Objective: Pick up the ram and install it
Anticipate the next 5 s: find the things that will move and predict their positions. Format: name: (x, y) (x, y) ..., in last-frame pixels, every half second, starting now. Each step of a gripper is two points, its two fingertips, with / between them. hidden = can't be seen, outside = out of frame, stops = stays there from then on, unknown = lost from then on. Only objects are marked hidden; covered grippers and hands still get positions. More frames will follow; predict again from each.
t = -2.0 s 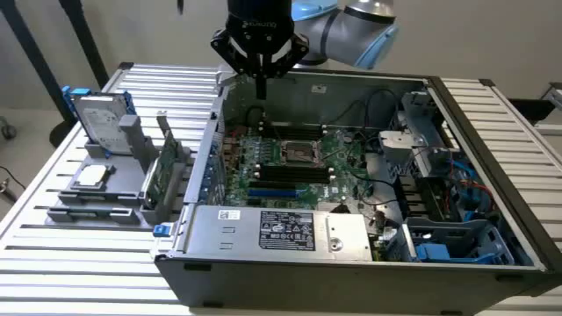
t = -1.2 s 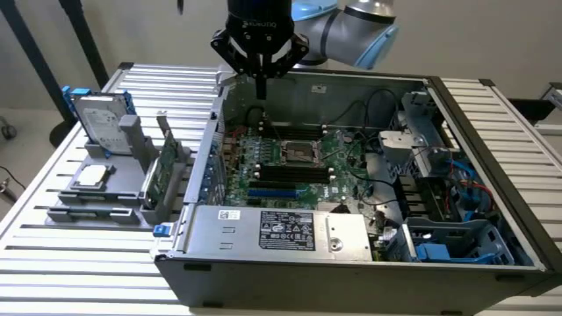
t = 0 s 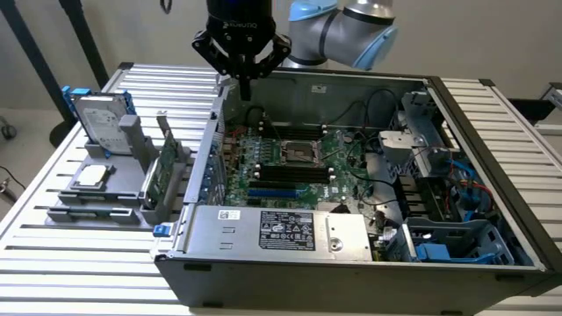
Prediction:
gripper: (251, 97)/(251, 97) (236, 98)/(236, 98) (221, 99)/(220, 99) (205, 100)/(205, 100) (189, 101)/(189, 101) (173, 102)/(173, 102) (157, 104)/(156, 104) (140, 105)/(140, 105) (124, 106)/(123, 106) (106, 107)/(106, 107) (89, 109)/(88, 109)

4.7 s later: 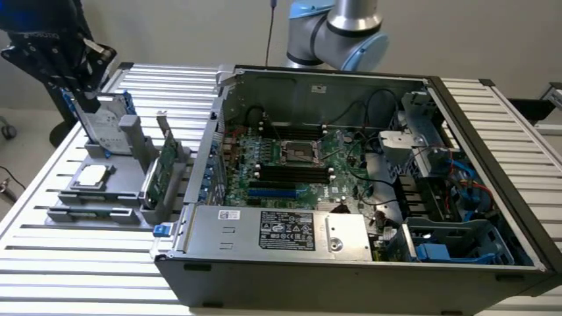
gripper: (99, 108)/(99, 108) (82, 109)/(82, 109) (64, 110)/(64, 110) (48, 112)/(47, 112) (43, 116)/(43, 116) (43, 121)/(43, 121) (47, 125)/(47, 125) (48, 129)/(47, 129) stops

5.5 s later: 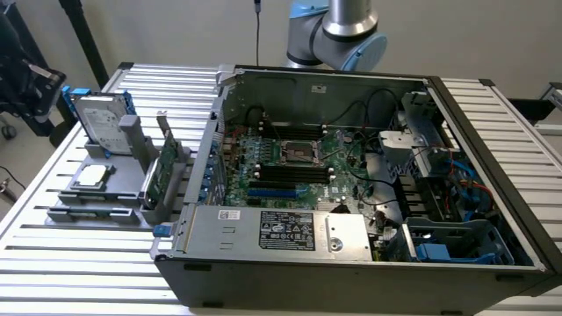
gripper: (48, 130)/(48, 130) (48, 131)/(48, 131) (48, 132)/(48, 132) (48, 133)/(48, 133) (48, 135)/(48, 135) (49, 136)/(48, 136) (49, 138)/(49, 138) (49, 139)/(49, 139) (50, 141)/(49, 141) stops

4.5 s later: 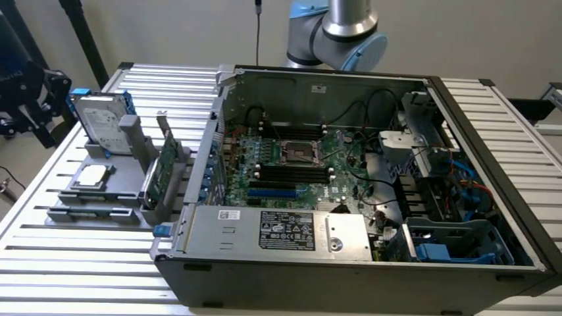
gripper: (50, 142)/(50, 143) (50, 144)/(50, 144) (51, 146)/(50, 146) (51, 147)/(51, 147) (51, 148)/(51, 149) (52, 150)/(52, 150) (53, 151)/(53, 151) (55, 152)/(55, 153) (60, 154)/(60, 154) (67, 159)/(66, 159) (75, 162)/(70, 169)

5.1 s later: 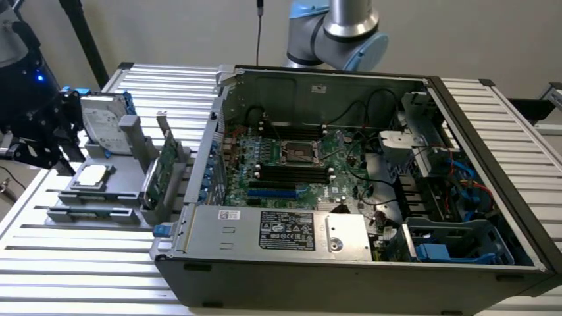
gripper: (77, 162)/(70, 171) (80, 166)/(70, 180) (81, 172)/(71, 186) (82, 178)/(73, 192) (84, 183)/(75, 197) (87, 187)/(78, 201) (89, 190)/(81, 204) (92, 194)/(83, 208) (94, 197)/(86, 211) (96, 201)/(88, 214) (98, 204)/(90, 217)

